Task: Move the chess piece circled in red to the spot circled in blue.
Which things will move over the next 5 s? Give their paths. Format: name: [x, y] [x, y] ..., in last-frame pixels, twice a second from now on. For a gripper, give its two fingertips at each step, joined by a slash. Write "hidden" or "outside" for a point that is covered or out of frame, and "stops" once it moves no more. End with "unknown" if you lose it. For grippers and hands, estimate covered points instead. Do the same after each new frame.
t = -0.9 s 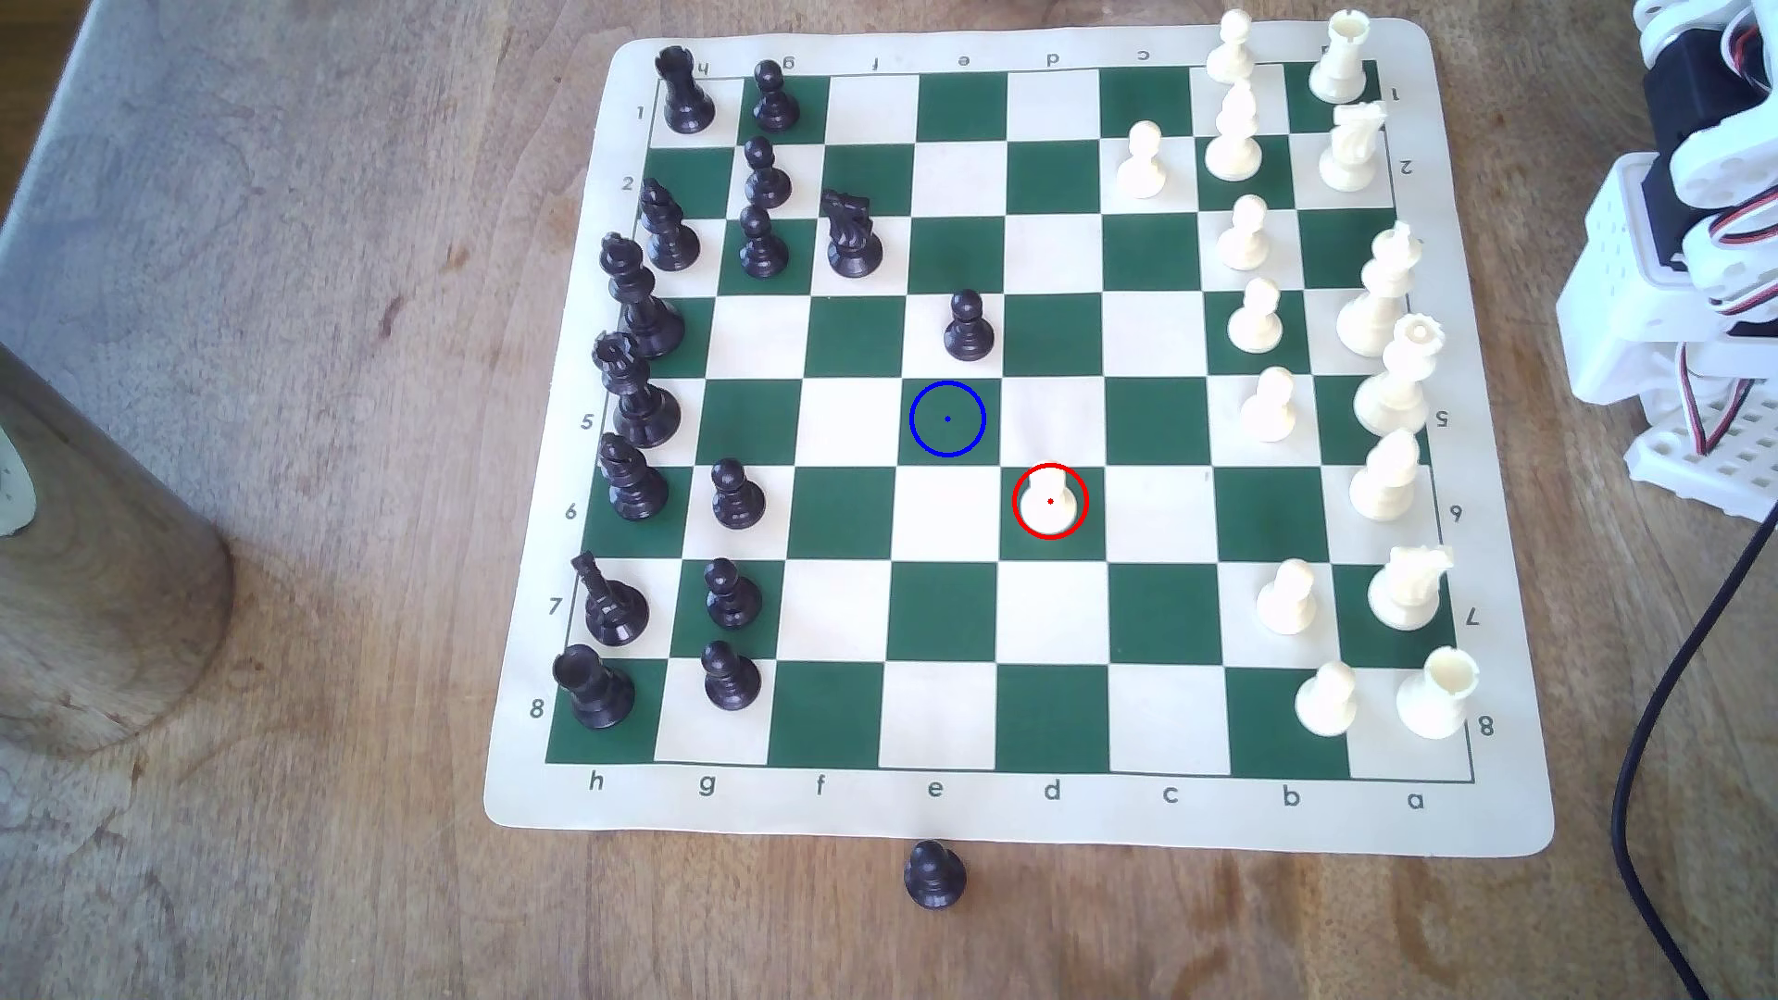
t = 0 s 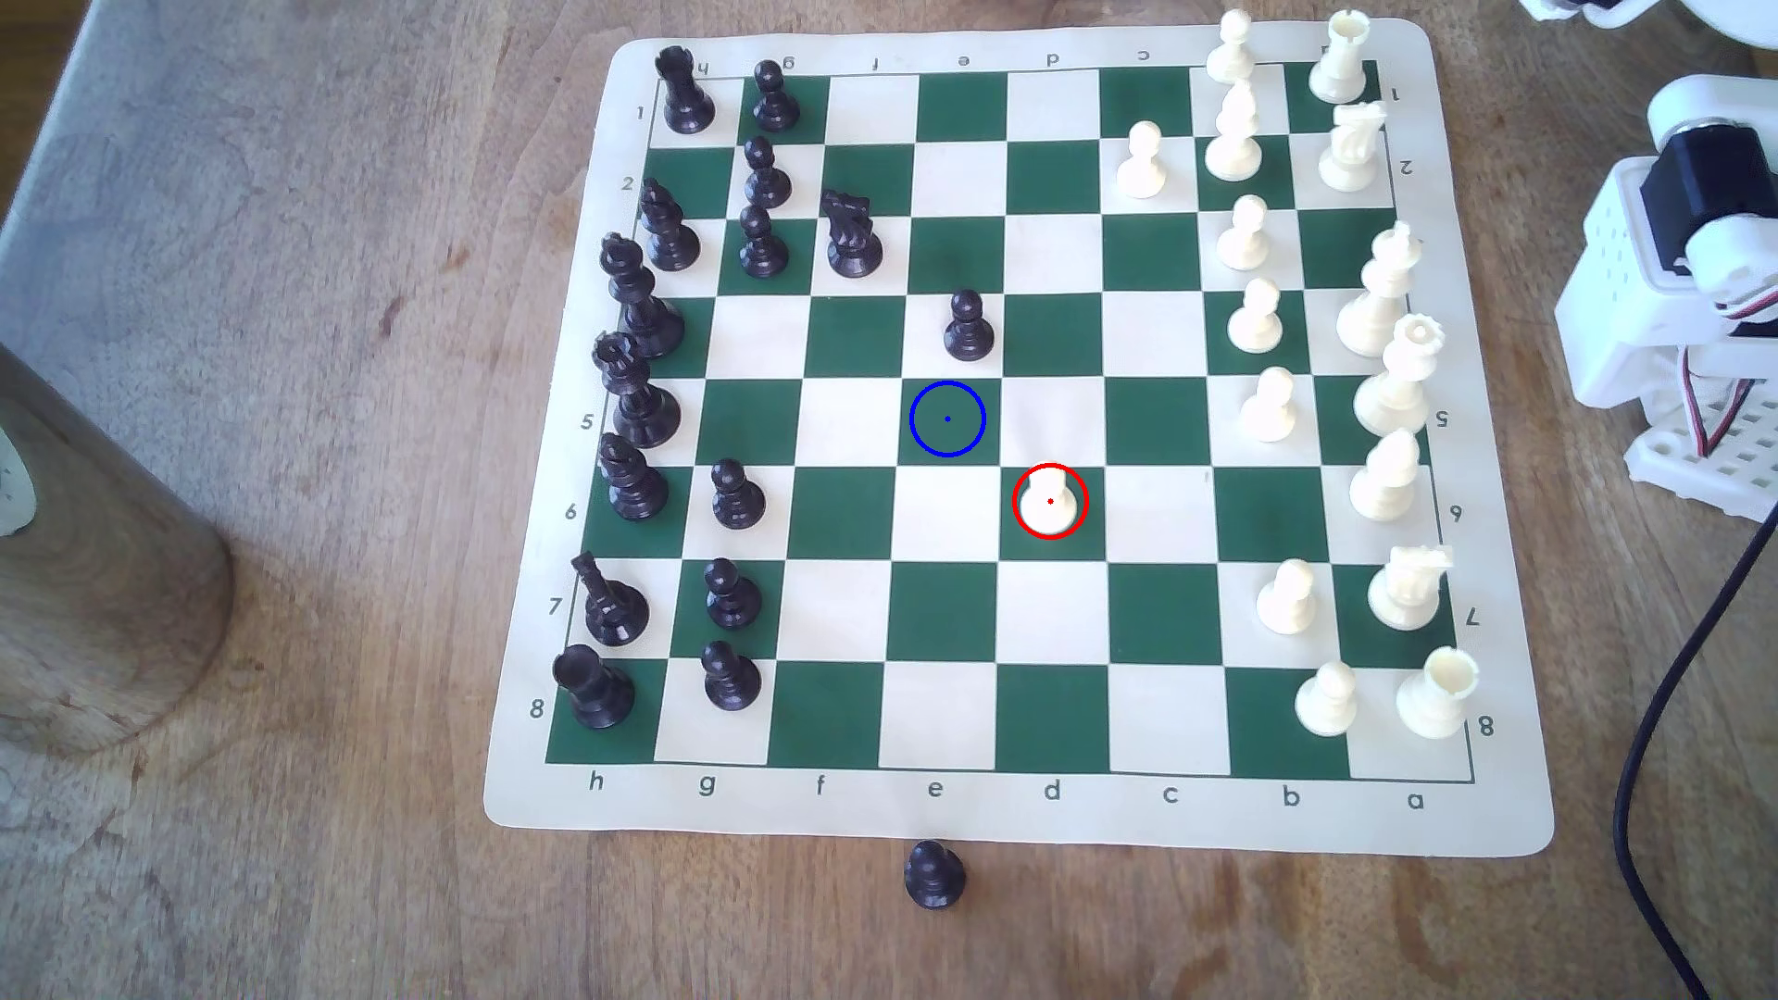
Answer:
white pawn: [1047, 500] [1047, 500] [1047, 500] [1047, 500] [1047, 500] [1047, 500] [1047, 500] [1013, 469] [956, 416] stops
gripper: outside [1249, 200]/[1249, 200] [1152, 365]/[1151, 361] [1097, 449]/[1105, 405] [1041, 507]/[1053, 461] [1018, 525]/[1030, 477] [1009, 526]/[1012, 511] [993, 478]/[996, 463] [908, 397]/[914, 383] [899, 421]/[905, 407] [917, 437]/[921, 424]

